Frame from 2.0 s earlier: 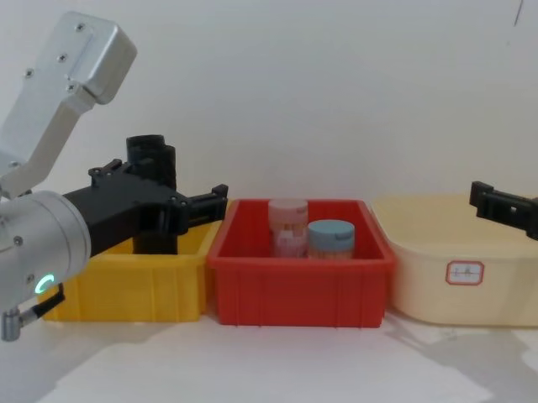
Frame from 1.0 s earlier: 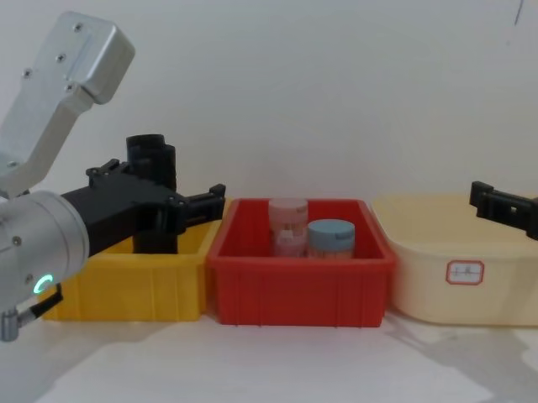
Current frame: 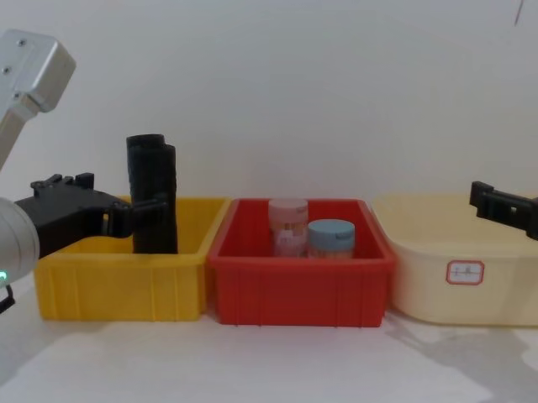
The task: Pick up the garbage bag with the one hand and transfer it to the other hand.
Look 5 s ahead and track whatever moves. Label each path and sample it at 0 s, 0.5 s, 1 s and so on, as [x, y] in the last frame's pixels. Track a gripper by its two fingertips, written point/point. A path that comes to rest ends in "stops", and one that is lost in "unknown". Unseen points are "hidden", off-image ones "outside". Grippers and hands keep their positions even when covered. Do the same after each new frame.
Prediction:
black garbage bag roll: [155, 219] [155, 219] [155, 219] [155, 216] [160, 179] [185, 121] [245, 88] [319, 83] [383, 99] [413, 109] [419, 115]
robot's left gripper: [95, 176]/[164, 197] [101, 184]/[167, 200] [120, 174]/[182, 189] [141, 163]/[186, 173] [147, 129]/[179, 136] [172, 57]/[200, 63] [239, 22]/[265, 26] [314, 17]/[340, 19] [390, 31]/[416, 29] [413, 45]/[440, 42] [419, 51]/[445, 48]
robot's right gripper: [472, 196]/outside [472, 196]/outside [472, 196]/outside [472, 196]/outside [472, 196]/outside [472, 196]/outside [472, 196]/outside [472, 196]/outside [472, 196]/outside [472, 196]/outside [461, 194]/[536, 180]

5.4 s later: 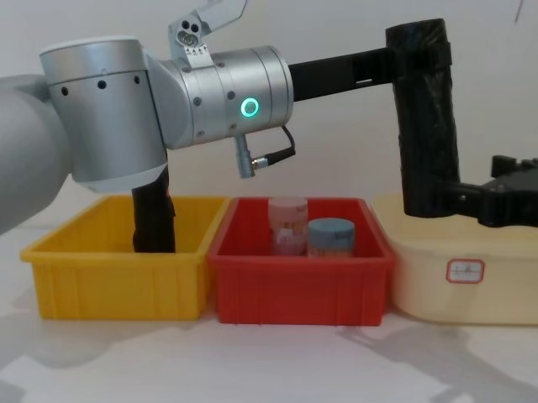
black garbage bag roll: [425, 119] [425, 119] [425, 119] [427, 118] [429, 111] [439, 109] [481, 121] [524, 134] hidden hidden hidden
robot's left gripper: [420, 53]/[446, 49] [421, 53]/[447, 50] [421, 53]/[447, 50] [421, 53]/[447, 50] [420, 53]/[448, 49] [408, 56]/[463, 48] [403, 56]/[467, 47] [403, 56]/[467, 47] [403, 56]/[467, 47] [382, 51]/[446, 40] [300, 40]/[360, 26]
robot's right gripper: [421, 186]/[492, 168] [397, 199]/[464, 179] [394, 199]/[458, 180] [402, 180]/[443, 169] [402, 168]/[437, 160] [403, 161]/[437, 153] [446, 169]/[480, 165] [530, 188]/outside outside outside outside

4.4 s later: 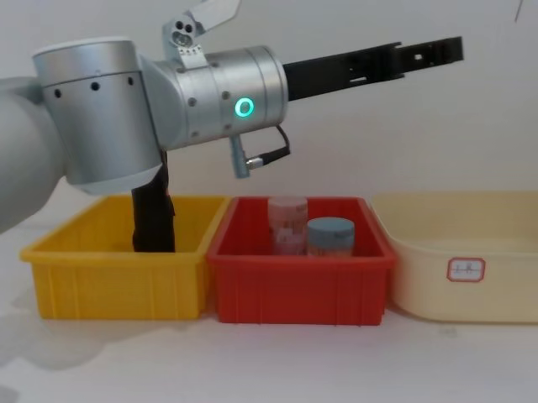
robot's left gripper: [394, 53]/[458, 44] [320, 43]/[381, 30] [251, 23]/[311, 8] [241, 12]/outside [240, 7]/outside stops
robot's right gripper: outside outside [460, 120]/[526, 99] [362, 164]/[421, 141] [295, 200]/[353, 177] [275, 214]/[331, 196] [282, 218]/[336, 203] [294, 222]/[345, 206] [298, 228]/[348, 212] [294, 237]/[344, 220] [300, 244]/[343, 227]

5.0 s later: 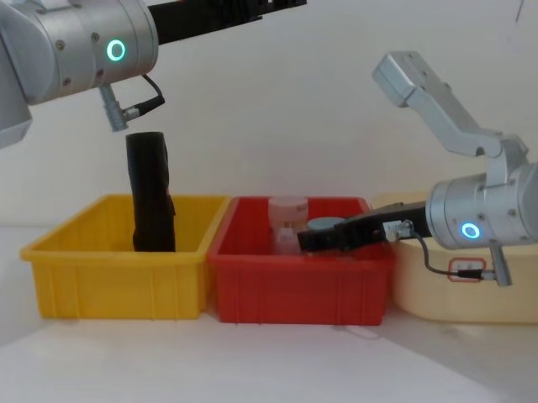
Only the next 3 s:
toothpick jar with blue lid: [330, 259] [328, 233] [355, 170] [434, 149] [497, 204] [533, 249] [536, 251]
robot's right gripper: [300, 244]/[343, 227] [305, 218]/[338, 207] [327, 146]/[361, 139] [415, 119]/[451, 111] [469, 165]/[514, 154] [468, 167]/[526, 152] unknown

